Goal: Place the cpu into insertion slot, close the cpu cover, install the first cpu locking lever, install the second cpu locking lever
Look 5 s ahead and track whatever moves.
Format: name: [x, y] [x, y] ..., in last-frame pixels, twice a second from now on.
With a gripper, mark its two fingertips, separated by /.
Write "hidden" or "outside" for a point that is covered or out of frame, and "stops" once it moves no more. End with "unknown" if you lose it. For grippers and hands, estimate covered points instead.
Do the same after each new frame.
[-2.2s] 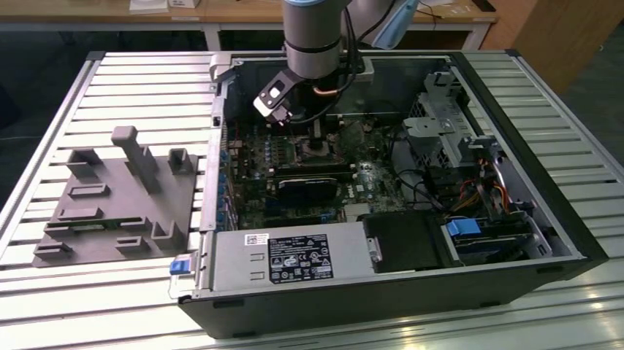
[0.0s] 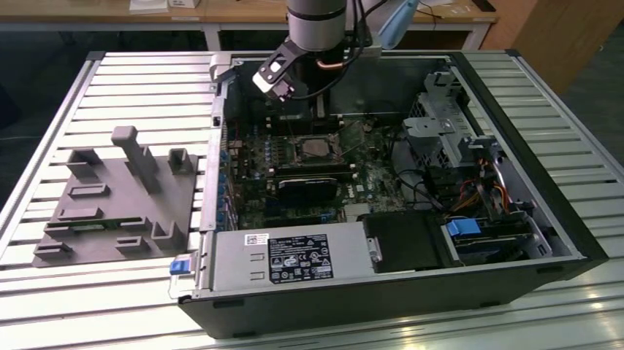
gripper: [320, 131]/[320, 131] [321, 129]/[321, 129] [321, 129]/[321, 129] [321, 129]/[321, 129] [321, 128]/[321, 128] [321, 125]/[321, 125] [324, 125]/[324, 125] [332, 125]/[332, 124] [340, 124]/[340, 124] [350, 124]/[350, 124] [360, 124]/[360, 123]

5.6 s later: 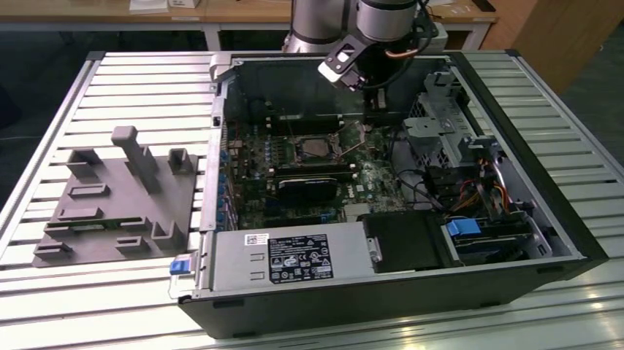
gripper: [371, 123]/[371, 123] [377, 123]/[377, 123] [377, 126]/[377, 126] [376, 130]/[376, 130] [375, 132]/[375, 132] [375, 132]/[375, 132] [369, 133]/[369, 132] [366, 133]/[366, 133] [365, 133]/[365, 133] [360, 133]/[360, 133] [354, 133]/[354, 133]

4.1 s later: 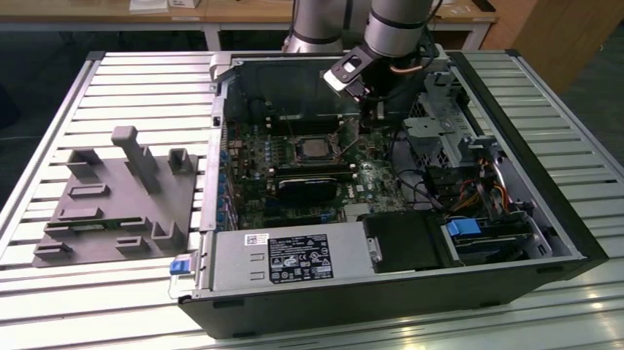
metal CPU cover frame: [346, 136] [343, 135] [339, 135] [336, 134] [332, 135] [329, 136] [325, 137] [323, 138] stops
gripper: [364, 133]/[364, 133] [359, 133]/[359, 133] [353, 133]/[353, 133] [348, 133]/[348, 133] [345, 133]/[345, 133] [342, 133]/[342, 133] [340, 133]/[340, 133] [335, 134]/[335, 134] [335, 134]/[335, 134] stops

